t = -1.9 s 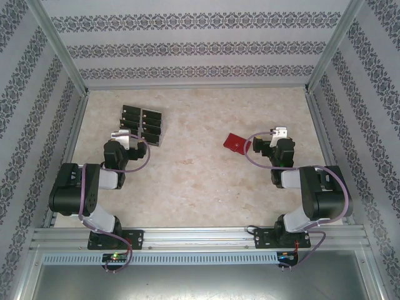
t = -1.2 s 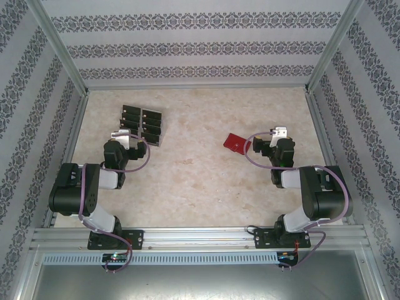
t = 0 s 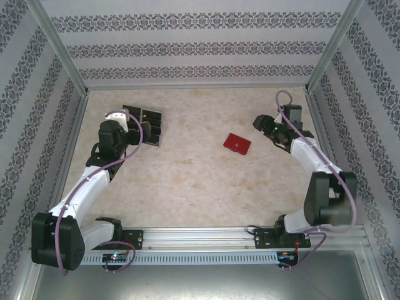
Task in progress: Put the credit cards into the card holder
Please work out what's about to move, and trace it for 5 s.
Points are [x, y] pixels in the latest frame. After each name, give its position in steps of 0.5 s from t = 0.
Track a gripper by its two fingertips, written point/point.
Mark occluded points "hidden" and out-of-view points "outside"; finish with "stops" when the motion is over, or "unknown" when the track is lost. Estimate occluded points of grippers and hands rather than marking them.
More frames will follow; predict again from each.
red card holder wallet: [238, 144] [238, 144] [233, 143] [232, 142] [232, 142] [228, 142] [225, 142] [225, 142] [212, 157] [196, 177] [185, 191]
robot's left gripper: [123, 125]/[145, 124] [142, 130]/[163, 130] [146, 132]/[167, 132] [147, 130]/[168, 129] [151, 131]/[171, 131] [152, 133]/[172, 133] [152, 134]/[173, 135] [152, 135]/[172, 136] [152, 134]/[173, 135] [152, 135]/[173, 135] [129, 130]/[152, 126]
robot's right gripper: [256, 122]/[266, 130] [247, 140]/[253, 145] [245, 141]/[247, 142] [238, 141]/[238, 141] [241, 135]/[248, 139] [238, 138]/[244, 142] [236, 137]/[236, 138] [230, 127]/[238, 131] [225, 137]/[227, 138] [202, 156]/[202, 156] [187, 179]/[192, 176]

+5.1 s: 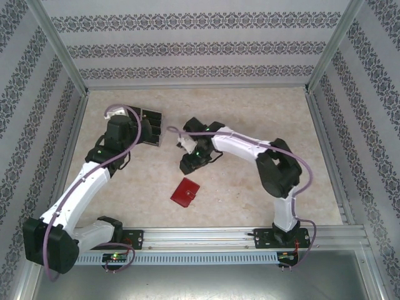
clear rack of black cards: [141, 126] [141, 126] [141, 126] [142, 126] [144, 126] [152, 123] [162, 121] [171, 119] [178, 119] [186, 120] [199, 121]
robot's left gripper: [121, 131]/[144, 124] [103, 119]/[120, 107] [113, 115]/[126, 103] [120, 115]/[130, 103] [123, 113]/[132, 102] [130, 115]/[139, 104] [140, 114]/[150, 104] [151, 110]/[162, 101] [157, 109]/[169, 100] [165, 112]/[178, 104] [180, 110]/[193, 103]
robot's right gripper: [185, 172]/[192, 169] [167, 120]/[177, 121] [161, 119]/[171, 121] [162, 123]/[171, 125] [161, 122]/[167, 124] [167, 120]/[175, 122] [177, 116]/[184, 120] [187, 115]/[195, 119] [192, 116]/[199, 120] [201, 117]/[208, 121] [214, 117]/[221, 122]

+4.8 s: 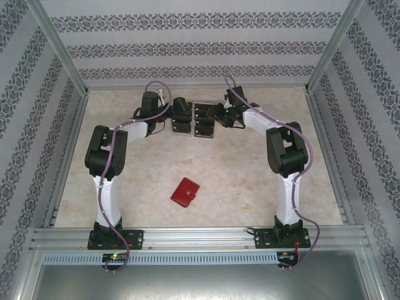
red card holder wallet: [185, 193] [185, 193] [185, 193] [185, 193] [185, 193] [185, 193] [185, 193] [185, 193] [191, 192] [194, 179] [193, 166]
clear rack of black cards: [193, 119] [211, 123] [222, 126] stops
robot's left gripper: [173, 110]/[186, 103] [191, 109]/[205, 103] [208, 109]/[222, 105] [204, 120]/[217, 113] [179, 106]/[192, 98] [163, 156]/[182, 153] [169, 186]/[184, 186] [174, 192]/[186, 191] [181, 196]/[183, 196] [186, 185]/[186, 185] [186, 171]/[186, 171]
robot's right gripper: [208, 116]/[215, 120] [224, 121]/[230, 127] [237, 128]/[244, 134] [242, 124]/[252, 134] [236, 133]/[246, 140] [210, 163]/[229, 168] [212, 162]/[228, 168] [212, 164]/[226, 169] [211, 164]/[229, 171] [208, 163]/[226, 169] [204, 164]/[218, 168]

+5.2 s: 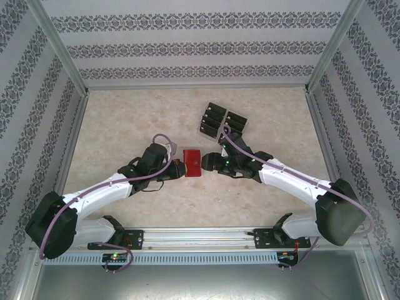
red card holder wallet: [193, 163] [193, 161] [192, 160] [191, 160] [192, 163] [193, 168] [194, 172] [193, 173] [196, 173] [194, 176] [192, 178]
robot's left gripper: [186, 168]/[186, 168] [186, 167]/[186, 167] [187, 166]/[187, 166] [187, 165]/[187, 165] [187, 164]/[187, 164] [179, 174]/[185, 173] [177, 170]/[190, 168] [180, 168]/[193, 165] [175, 170]/[186, 168] [171, 175]/[182, 174] [170, 175]/[182, 174]
robot's right gripper: [203, 164]/[215, 167] [192, 159]/[204, 161] [194, 162]/[203, 163] [197, 159]/[198, 159] [210, 159]/[210, 159] [202, 165]/[202, 165] [202, 164]/[202, 164] [202, 163]/[202, 163] [209, 165]/[209, 165] [208, 165]/[208, 165] [218, 177]/[225, 179]

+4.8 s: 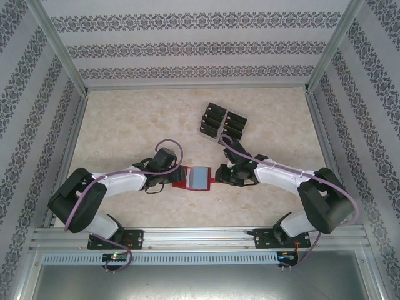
robot's left gripper: [170, 175]/[182, 174] [170, 174]/[181, 173] [167, 177]/[178, 176] [166, 179]/[176, 178] [167, 180]/[176, 179] [167, 180]/[176, 179] [167, 180]/[176, 179] [164, 182]/[176, 180] [166, 181]/[177, 179] [168, 180]/[180, 179] [169, 179]/[182, 180]
robot's right gripper: [218, 179]/[223, 180] [214, 168]/[224, 170] [197, 173]/[207, 175] [196, 175]/[206, 177] [191, 175]/[201, 177] [182, 171]/[191, 174] [178, 170]/[187, 174] [177, 170]/[186, 174] stops

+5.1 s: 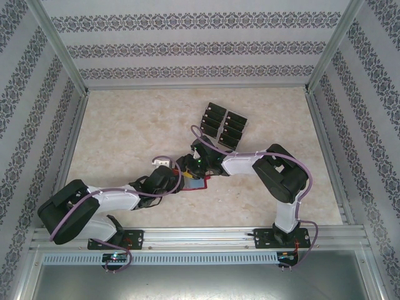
robot's left gripper: [169, 179]/[181, 180] [169, 179]/[181, 179] [168, 179]/[180, 179] [168, 179]/[180, 179] [168, 179]/[180, 179] [168, 179]/[180, 179] [168, 179]/[180, 179] [170, 180]/[181, 180] [163, 182]/[174, 182] [150, 181]/[162, 178] [147, 175]/[158, 171]
robot's right gripper: [175, 169]/[183, 174] [175, 167]/[183, 172] [180, 154]/[188, 160] [190, 163]/[200, 168] [190, 169]/[199, 173] [191, 169]/[201, 173] [189, 170]/[199, 174] [181, 168]/[191, 172] [178, 171]/[187, 174] [168, 185]/[179, 187] [166, 184]/[177, 185]

